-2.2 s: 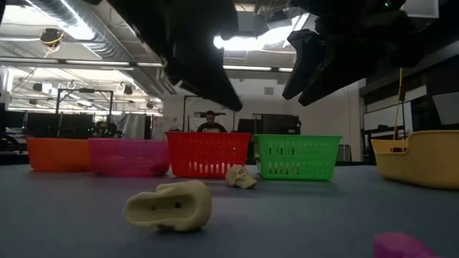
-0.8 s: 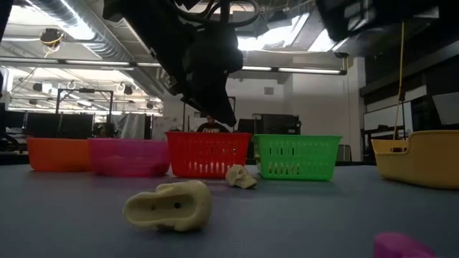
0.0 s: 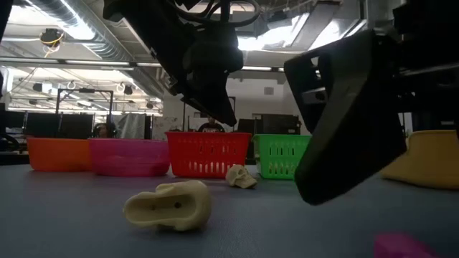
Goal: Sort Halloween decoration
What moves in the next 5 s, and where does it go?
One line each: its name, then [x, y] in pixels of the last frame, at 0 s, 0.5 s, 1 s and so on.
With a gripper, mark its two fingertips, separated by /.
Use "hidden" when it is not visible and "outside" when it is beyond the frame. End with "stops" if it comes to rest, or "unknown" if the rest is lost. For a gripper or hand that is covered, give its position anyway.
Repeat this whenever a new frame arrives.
pink plastic toy: [405, 251] [405, 251] [405, 251] [428, 254] [447, 235] [444, 125] [430, 42] [423, 68] [440, 79] hidden hidden
robot's right gripper: outside/[305, 128] outside/[319, 139] outside/[303, 231] outside outside outside/[394, 86] [451, 15]/[401, 27] [431, 68]/[407, 66] [449, 78]/[423, 76] outside/[409, 74] outside/[408, 74]

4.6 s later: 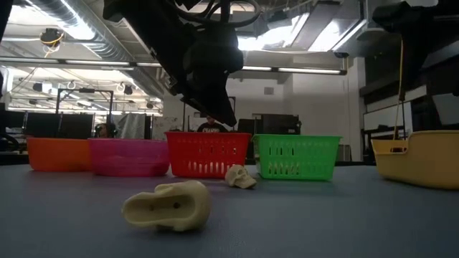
robot's left gripper: [227, 122]/[234, 123] [229, 122]/[236, 122] [258, 105]/[270, 91] [248, 35]/outside [201, 70]/[178, 18] [220, 161]/[211, 156] [205, 220]/[186, 245] [199, 228]/[186, 245] [195, 232]/[187, 243] [195, 182]/[188, 184] [171, 85]/[168, 80]
robot's right gripper: outside/[408, 74] outside/[408, 74] outside/[408, 74] outside/[408, 73] outside/[405, 70] outside/[404, 70] outside/[404, 70] outside/[404, 70] outside/[404, 70] outside/[403, 69] [450, 54]/[393, 55]

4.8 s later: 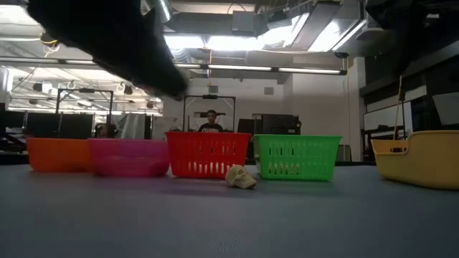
cream toy skull: [240, 177] [240, 177] [240, 177] [240, 177] [240, 177] [240, 177] [240, 177] [240, 177] [237, 176] [210, 163] [148, 76]
robot's left gripper: [187, 101]/[182, 94] [161, 97]/[160, 96] [155, 114]/[155, 115] [152, 116]/[151, 119] [152, 116]/[152, 119] [152, 116]/[152, 119] [153, 116]/[153, 119] [153, 116]/[153, 118] [153, 116]/[153, 119] [145, 118]/[144, 121] [132, 94]/[130, 92]
robot's right gripper: [455, 65]/[398, 63] [433, 7]/[373, 22] outside [312, 1]/[292, 37] [255, 99]/[270, 117] [226, 147]/[248, 156] [220, 154]/[244, 160] [223, 168]/[241, 170] [229, 169]/[236, 170] [219, 163]/[226, 164] [136, 52]/[146, 60]

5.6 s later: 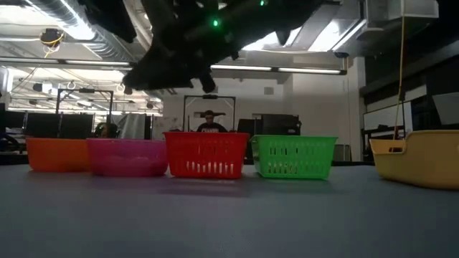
robot's left gripper: [133, 45]/[134, 38] [132, 34]/[132, 28] [132, 35]/[132, 29] [151, 44]/[155, 39] [188, 86]/[191, 83] [181, 142]/[182, 143] [187, 150]/[189, 152] [191, 151]/[191, 153] [189, 152]/[189, 153] [188, 153]/[188, 154] [184, 167]/[184, 169]
robot's right gripper: [126, 63]/[132, 68] [130, 73]/[138, 79] [126, 70]/[141, 83] [186, 1]/[191, 18] outside outside [344, 15]/[342, 21] [331, 67]/[332, 73] [325, 83]/[326, 90] stops

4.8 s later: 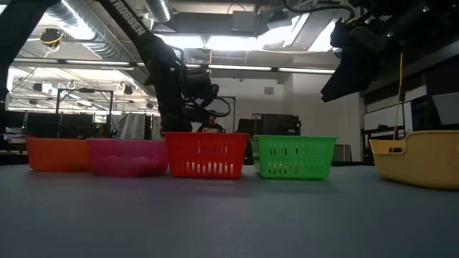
robot's left gripper: [185, 166]/[185, 167] [184, 168]/[183, 169] [183, 168]/[183, 169] [183, 168]/[183, 169] [183, 168]/[183, 169] [180, 149]/[180, 149] [129, 122]/[128, 122] [95, 114]/[94, 113] [84, 110]/[82, 110] [85, 110]/[82, 111] [112, 86]/[111, 83]
robot's right gripper: [322, 84]/[323, 91] [322, 84]/[323, 91] [322, 84]/[323, 91] [322, 84]/[323, 91] [322, 84]/[323, 91] [322, 84]/[323, 91] [322, 84]/[323, 91] [322, 84]/[323, 91] [324, 86]/[325, 92] [322, 85]/[324, 91] [268, 57]/[272, 65]

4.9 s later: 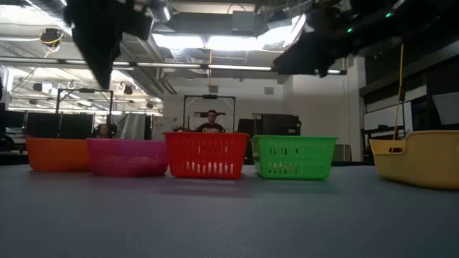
robot's left gripper: [103, 93]/[102, 92] [129, 74]/[130, 68] [132, 72]/[134, 67] [133, 72]/[134, 66] [144, 68]/[146, 62] [170, 63]/[176, 59] [208, 94]/[216, 91] [224, 142]/[231, 141] [220, 167]/[227, 167] [220, 170]/[224, 170] [220, 170]/[223, 171]
robot's right gripper: [276, 54]/[280, 62] [234, 89]/[239, 94] [212, 122]/[217, 122] [214, 143]/[215, 142] [215, 145]/[218, 144] [221, 111]/[223, 113] [261, 27]/[258, 35] outside outside outside outside

